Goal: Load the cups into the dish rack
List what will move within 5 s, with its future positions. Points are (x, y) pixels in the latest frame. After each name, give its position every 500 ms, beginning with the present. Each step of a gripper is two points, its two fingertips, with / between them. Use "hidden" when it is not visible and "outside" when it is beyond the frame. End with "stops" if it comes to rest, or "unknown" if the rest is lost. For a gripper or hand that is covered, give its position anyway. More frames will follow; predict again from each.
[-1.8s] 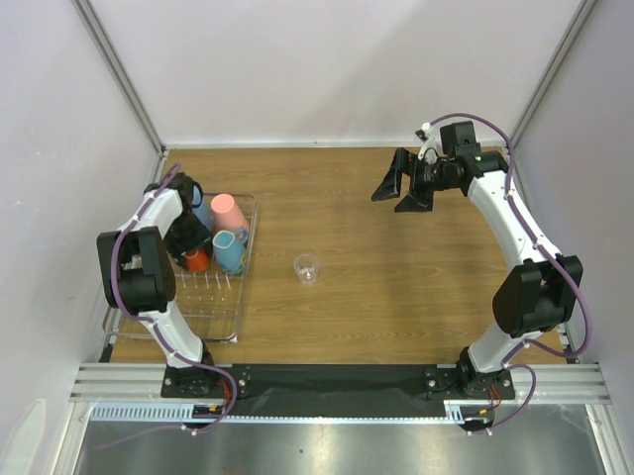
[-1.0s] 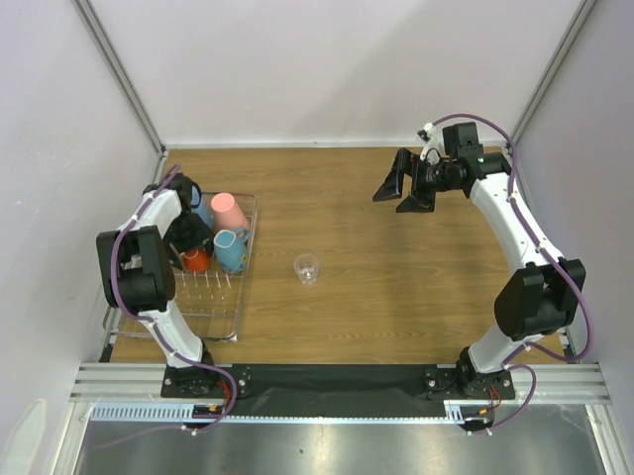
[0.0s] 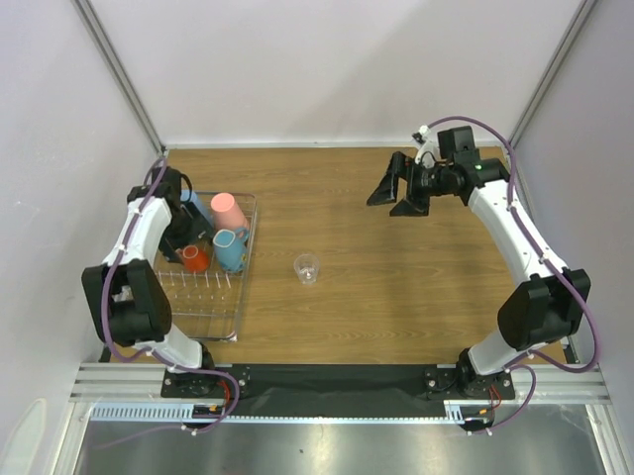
clear glass tumbler: (307, 268) (307, 268) (307, 268) (309, 266) (335, 246) (386, 213) (391, 211) (385, 218) (380, 218) (378, 216) (333, 187)
robot's left gripper: (183, 261)/(208, 244) (181, 251)/(207, 230) (229, 229)/(253, 210) (247, 213)/(269, 197) (286, 196)/(307, 185) (320, 181)/(337, 170) (335, 197)/(344, 186) (355, 213)/(356, 196) (369, 225)/(370, 206) (374, 223)/(375, 207) (363, 213)/(365, 202)
robot's right gripper: (368, 203)/(390, 213) (327, 231)/(348, 235) (309, 258)/(328, 258) (314, 267)/(323, 267) (337, 263)/(338, 263) (398, 218)/(398, 218) (396, 214)/(397, 214) (391, 218)/(391, 218) (383, 220)/(383, 220) (380, 219)/(380, 219) (373, 216)/(382, 218)

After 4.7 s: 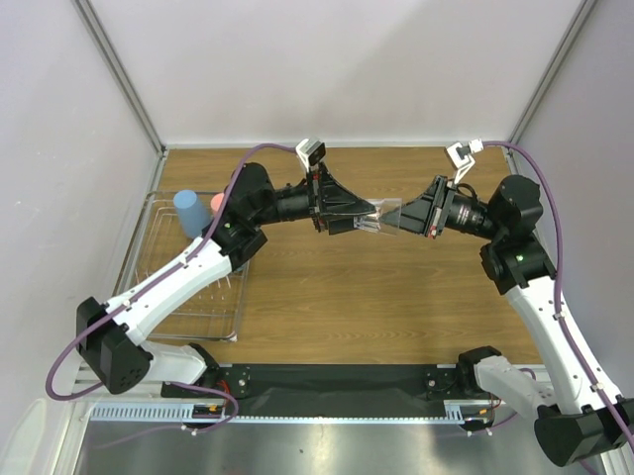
clear glass tumbler: (378, 216) (310, 173) (165, 164) (162, 214) (162, 230) (161, 232) (158, 233) (156, 234) (162, 238) (163, 238) hidden
robot's left gripper: (375, 219)/(375, 211) (304, 179)/(309, 167) (155, 171)/(166, 154) (155, 222)/(164, 207) (154, 237)/(162, 224) (160, 242)/(167, 229) (157, 244)/(164, 231) (155, 246)/(162, 232) (155, 255)/(168, 229) (155, 241)/(171, 212) (216, 220)/(242, 197)
robot's right gripper: (379, 217)/(379, 217) (374, 215)/(391, 223) (375, 212)/(397, 225) (378, 217)/(401, 228) (384, 214)/(408, 227) (389, 212)/(411, 226) (389, 211)/(411, 226) (389, 210)/(411, 225) (389, 210)/(410, 225) (383, 211)/(405, 226) (392, 228)/(417, 243)

